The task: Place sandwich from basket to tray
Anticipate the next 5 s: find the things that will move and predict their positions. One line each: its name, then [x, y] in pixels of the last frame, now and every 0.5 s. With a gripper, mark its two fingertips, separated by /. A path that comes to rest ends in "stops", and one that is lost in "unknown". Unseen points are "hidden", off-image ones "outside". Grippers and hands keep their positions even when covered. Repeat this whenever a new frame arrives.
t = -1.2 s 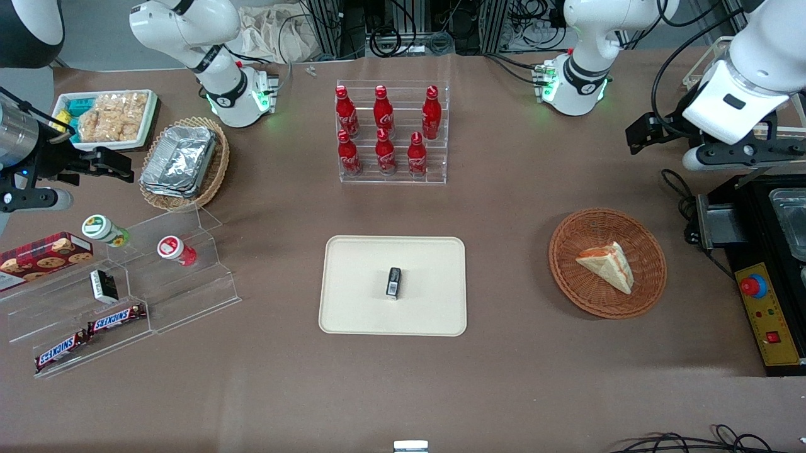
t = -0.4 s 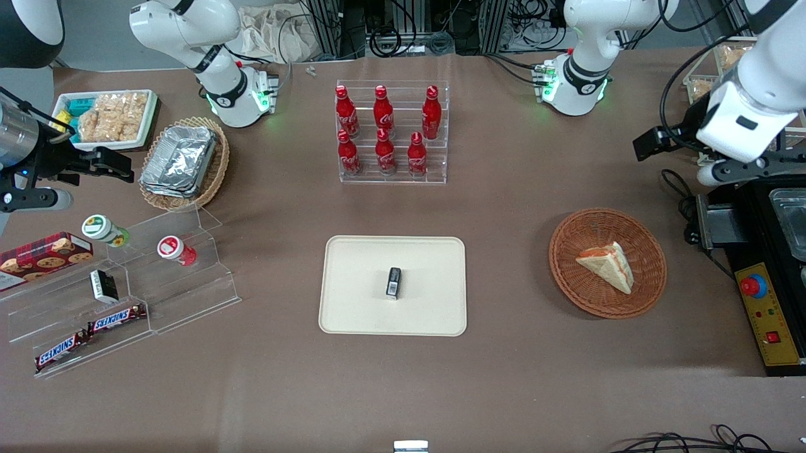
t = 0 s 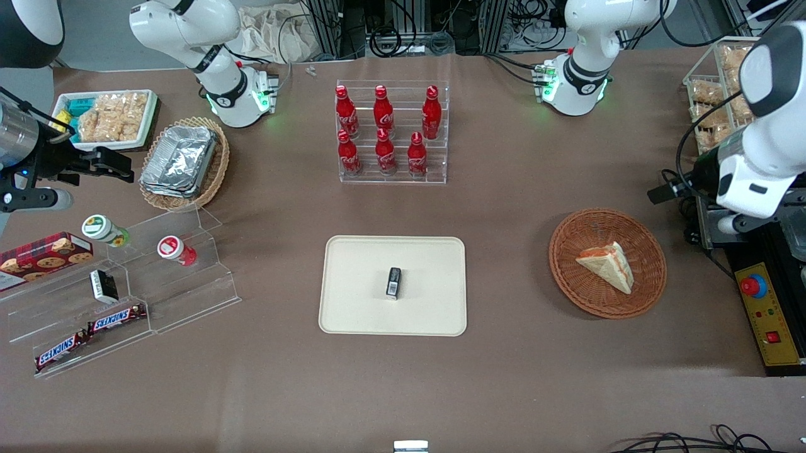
triangular sandwich: [608, 266] [608, 266] [608, 266] [608, 266] [623, 255] [578, 235] [510, 234] [472, 253] [460, 263] [454, 269] [447, 275]
gripper: [653, 205]/[692, 187] [626, 244]/[652, 220] [609, 263]/[630, 240] [601, 267]/[616, 251] [615, 260]/[623, 252] [573, 219]/[581, 216] [500, 213]/[509, 213] [465, 236]/[473, 237] [452, 259]/[459, 260] [443, 268]/[451, 269] [436, 266]/[467, 268]

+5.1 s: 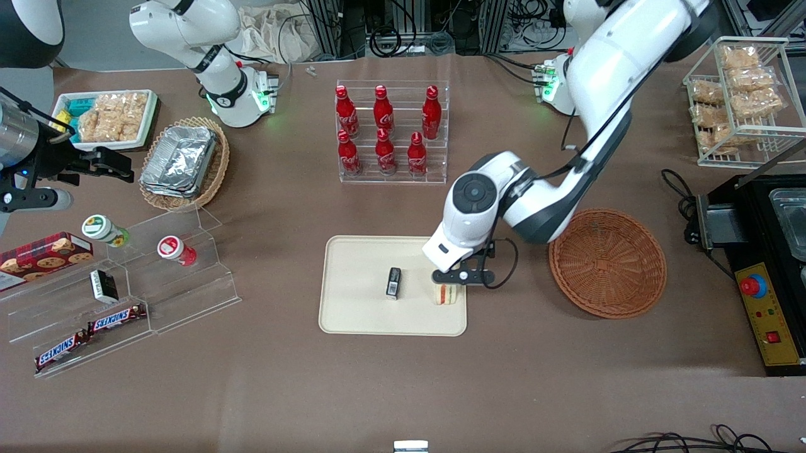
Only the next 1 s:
gripper: [440, 262]/[476, 262] [492, 223]/[535, 224] [598, 179]/[647, 182]

